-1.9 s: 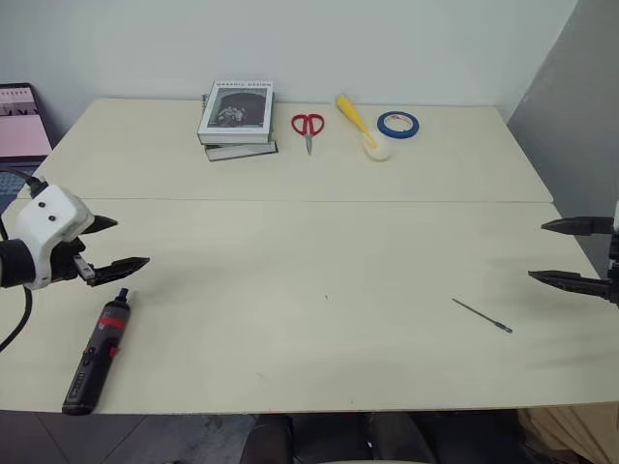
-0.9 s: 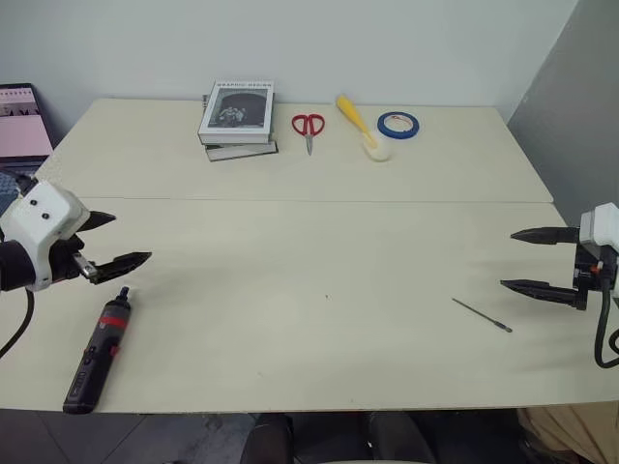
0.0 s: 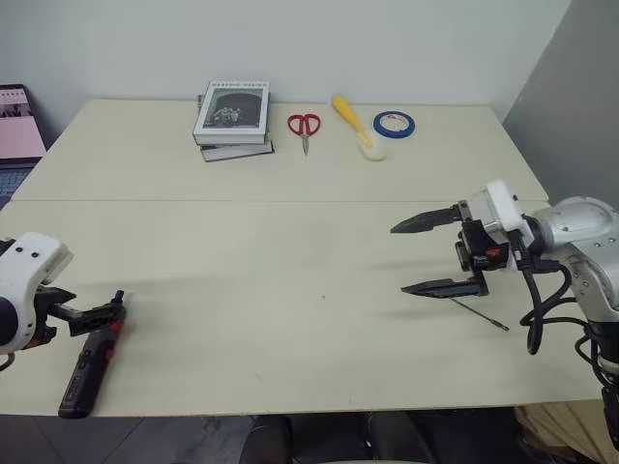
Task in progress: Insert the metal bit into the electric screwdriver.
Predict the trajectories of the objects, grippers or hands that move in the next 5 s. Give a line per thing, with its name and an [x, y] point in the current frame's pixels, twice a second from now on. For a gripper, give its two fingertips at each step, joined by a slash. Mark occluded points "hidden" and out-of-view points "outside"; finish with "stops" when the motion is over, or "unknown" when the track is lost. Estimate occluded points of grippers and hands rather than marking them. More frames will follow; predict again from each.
black and red electric screwdriver: [94, 356] [92, 358] [92, 358] [92, 358] [92, 358] [92, 358] [93, 357] [120, 336] [228, 254] [331, 217] [339, 221]
thin metal bit: [480, 314] [478, 313] [478, 313] [478, 313] [478, 313] [478, 313] [479, 314] [482, 316] [493, 322] stops
left gripper: [76, 296]/[125, 310] [98, 297]/[130, 305] [108, 314]/[134, 326] [112, 314]/[139, 323] [116, 313]/[143, 321] [120, 310]/[147, 316] [119, 309]/[141, 313] [141, 289]/[156, 296] [245, 213]/[260, 225] [346, 183]/[359, 194] [347, 188]/[362, 200]
right gripper: [390, 231]/[400, 289] [361, 237]/[384, 297] [349, 235]/[371, 292] [352, 231]/[374, 290] [354, 228]/[376, 288] [356, 229]/[378, 290] [356, 232]/[379, 293] [361, 234]/[383, 294] [390, 232]/[402, 292] [436, 218]/[425, 275] [439, 223]/[423, 276]

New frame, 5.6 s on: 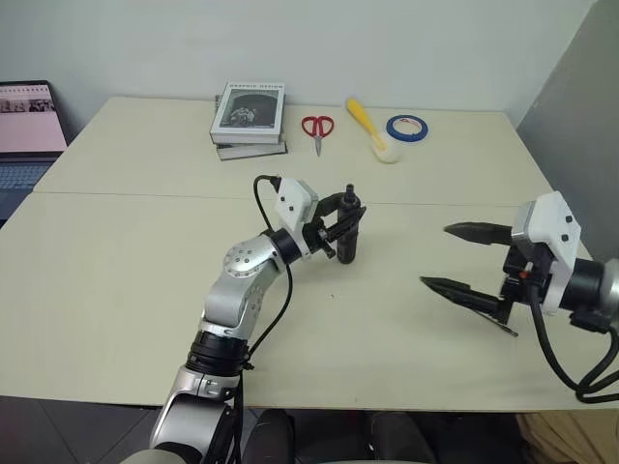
thin metal bit: [488, 319] [490, 320] [491, 321] [491, 321] [491, 321] [490, 322] [475, 283] [448, 223] [418, 176] [389, 129] [364, 115]
left gripper: [348, 194]/[367, 207] [360, 194]/[377, 207] [362, 195]/[379, 209] [362, 195]/[379, 209] [362, 195]/[379, 209] [362, 195]/[378, 209] [360, 195]/[377, 208] [357, 195]/[375, 207] [354, 195]/[373, 207] [352, 195]/[371, 207] [337, 189]/[358, 201]
right gripper: [443, 229]/[420, 278] [511, 278]/[494, 315] [501, 293]/[486, 335] [499, 292]/[486, 334] [497, 306]/[490, 330] [496, 319]/[491, 327] [480, 283]/[476, 288] [451, 228]/[446, 231] [420, 184]/[415, 187] [389, 139]/[384, 143] [365, 127]/[359, 130]

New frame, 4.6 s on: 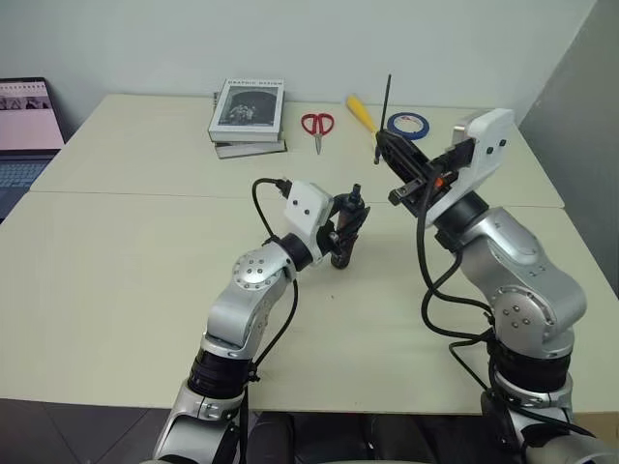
black and red electric screwdriver: [347, 227] [336, 219] stops
thin metal bit: [383, 120] [360, 114] [354, 119] [341, 130] [345, 133] [347, 138] [346, 143] [346, 146] [347, 145] [346, 146] [349, 151]
left gripper: [351, 195]/[370, 207] [334, 188]/[355, 200] stops
right gripper: [383, 130]/[377, 134] [361, 126]/[355, 129] [354, 130]/[348, 132] [342, 139]/[337, 142] [346, 142]/[340, 144] [348, 145]/[342, 148] [347, 149]/[341, 152] [347, 152]/[341, 154] [348, 152]/[342, 154] [348, 153]/[342, 156] [350, 159]/[341, 163]

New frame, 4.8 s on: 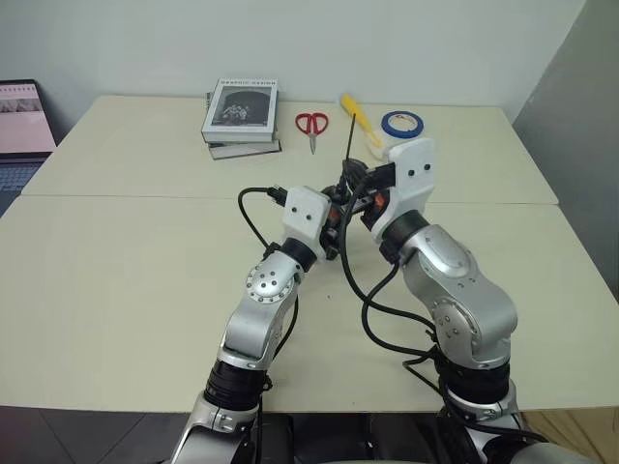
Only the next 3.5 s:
black and red electric screwdriver: [335, 219] [335, 219] [338, 217] [301, 185] [282, 200] [301, 239] stops
thin metal bit: [348, 152] [350, 150] [353, 146] [347, 136] [346, 195] [362, 262] [362, 270] [360, 270]
left gripper: [334, 187]/[354, 199] [335, 186]/[355, 198] [338, 184]/[359, 195] [315, 157]/[330, 177] [309, 190]/[314, 210] [322, 233]/[324, 261] [317, 216]/[316, 267] [260, 176]/[261, 223]
right gripper: [349, 159]/[343, 161] [352, 160]/[339, 165] [394, 136]/[345, 152] [419, 192]/[385, 230] [430, 231]/[412, 287] [431, 236]/[416, 294] [434, 241]/[421, 298] [453, 242]/[441, 295]

